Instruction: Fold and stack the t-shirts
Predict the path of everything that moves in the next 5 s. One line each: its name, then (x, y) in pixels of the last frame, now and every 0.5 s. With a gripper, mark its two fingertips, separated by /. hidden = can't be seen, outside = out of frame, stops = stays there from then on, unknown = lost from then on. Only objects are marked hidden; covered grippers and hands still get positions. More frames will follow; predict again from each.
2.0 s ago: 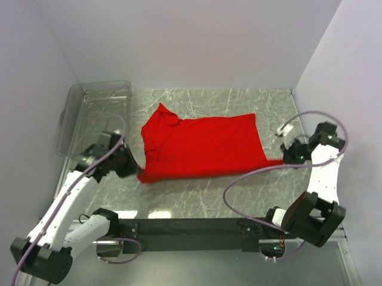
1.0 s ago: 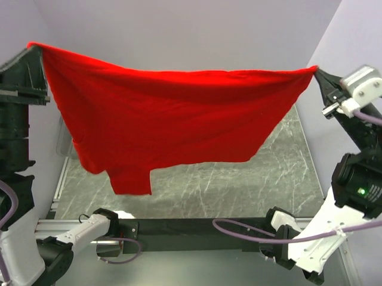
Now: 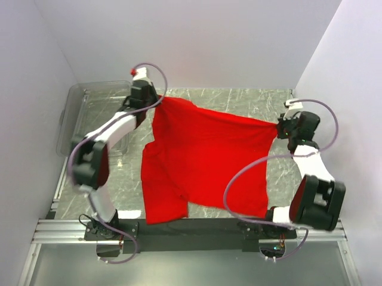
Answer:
red t-shirt: (203, 160) (206, 150) (208, 144) (207, 144) (207, 146) (207, 147) (207, 147) (207, 148) stops
robot's left gripper: (158, 96)/(158, 96) (167, 88)/(167, 88) (167, 89)/(167, 89) (167, 88)/(167, 88) (164, 96)/(164, 96) (164, 95)/(164, 95) (163, 98)/(163, 98) (163, 99)/(163, 99) (162, 102)/(162, 102) (162, 104)/(162, 104) (162, 106)/(162, 106)
robot's right gripper: (278, 125)/(278, 125) (282, 105)/(282, 105) (278, 106)/(278, 106) (274, 105)/(274, 105) (275, 108)/(275, 108) (274, 111)/(274, 111) (275, 111)/(275, 111) (276, 112)/(276, 112) (275, 116)/(275, 116) (274, 120)/(274, 120) (274, 121)/(274, 121)

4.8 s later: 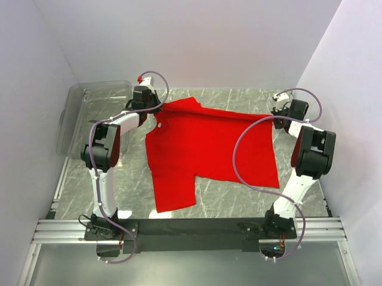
robot's left gripper: (162, 105)/(162, 105) (161, 109)/(161, 109) (161, 108)/(161, 108) (156, 108)/(163, 108) (155, 86)/(170, 83) (165, 104)/(176, 98) (164, 105)/(174, 99) (166, 105)/(172, 101) (170, 104)/(170, 103) (171, 103)/(171, 103) (173, 106)/(173, 106)
robot's right gripper: (275, 121)/(275, 121) (274, 121)/(274, 121) (274, 122)/(274, 122) (268, 126)/(278, 122) (264, 127)/(272, 122) (259, 134)/(267, 129) stops

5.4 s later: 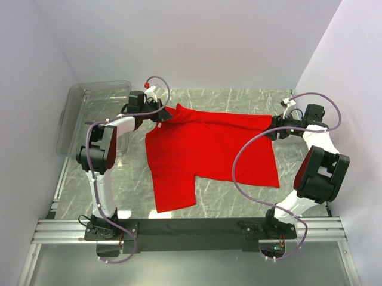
robot's left gripper: (172, 117)/(172, 117) (163, 129)/(176, 133) (170, 100)/(181, 100) (173, 111)/(181, 109) (176, 114)/(180, 113) (177, 114)/(177, 114) (176, 111)/(176, 111) (184, 125)/(184, 125) (182, 133)/(190, 139) (168, 140)/(177, 140) (169, 144)/(177, 143)

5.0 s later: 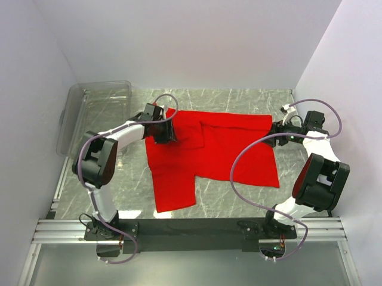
robot's left gripper: (169, 143)/(177, 141) (171, 145)/(176, 144) (173, 146)/(173, 146) (174, 145)/(174, 145) (178, 150)/(178, 150) (177, 149)/(177, 149) (176, 151)/(176, 150) (156, 133)/(168, 131) (145, 137)/(158, 134) (138, 156)/(148, 149) (144, 170)/(152, 163)
robot's right gripper: (261, 139)/(269, 136) (261, 139)/(269, 136) (261, 139)/(269, 136) (261, 139)/(269, 136) (261, 139)/(269, 136) (261, 140)/(269, 136) (261, 140)/(269, 136) (260, 141)/(267, 137) (257, 147)/(263, 139) (264, 177)/(267, 164) (270, 193)/(271, 181)

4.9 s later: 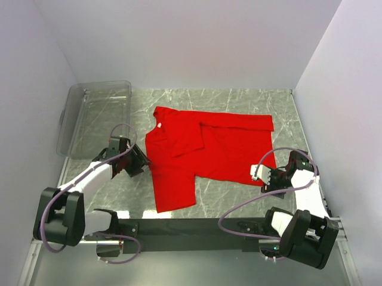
red t-shirt: (205, 152) (205, 152) (205, 152) (205, 152) (205, 152) (205, 151) (205, 149) (205, 146) (207, 142) stops
robot's left gripper: (143, 170)/(152, 162) (146, 171)/(153, 164) (148, 169)/(155, 163) (149, 172)/(154, 167) (153, 165)/(153, 165) (153, 165)/(153, 165) (153, 160)/(153, 160) (154, 147)/(154, 147) (157, 139)/(157, 139) stops
robot's right gripper: (270, 193)/(271, 181) (270, 191)/(271, 180) (269, 190)/(270, 181) (268, 190)/(269, 182) (267, 189)/(268, 184) (268, 179)/(268, 179) (271, 168)/(271, 168) (272, 166)/(272, 166) (274, 160)/(274, 160) (272, 155)/(272, 155) (269, 152)/(269, 152)

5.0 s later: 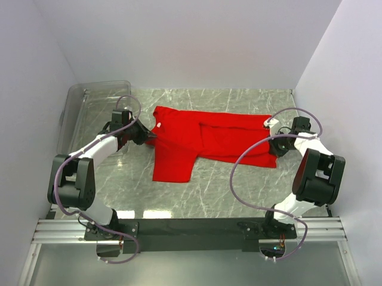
robot's left gripper: (156, 136)/(156, 136) (155, 135)/(155, 135) (154, 135)/(154, 135) (153, 137)/(153, 137) (154, 138)/(154, 138) (155, 136)/(155, 136) (156, 131)/(156, 131) (155, 130)/(157, 127) (148, 120)/(157, 114) (149, 162)/(157, 156) (155, 174)/(162, 170)
robot's right gripper: (269, 152)/(269, 152) (270, 150)/(270, 150) (268, 149)/(268, 149) (268, 147)/(268, 147) (268, 148)/(268, 148) (268, 148)/(268, 148) (269, 148)/(269, 148) (267, 144)/(272, 141) (264, 133)/(269, 130) (246, 152)/(250, 148) (242, 154)/(245, 149)

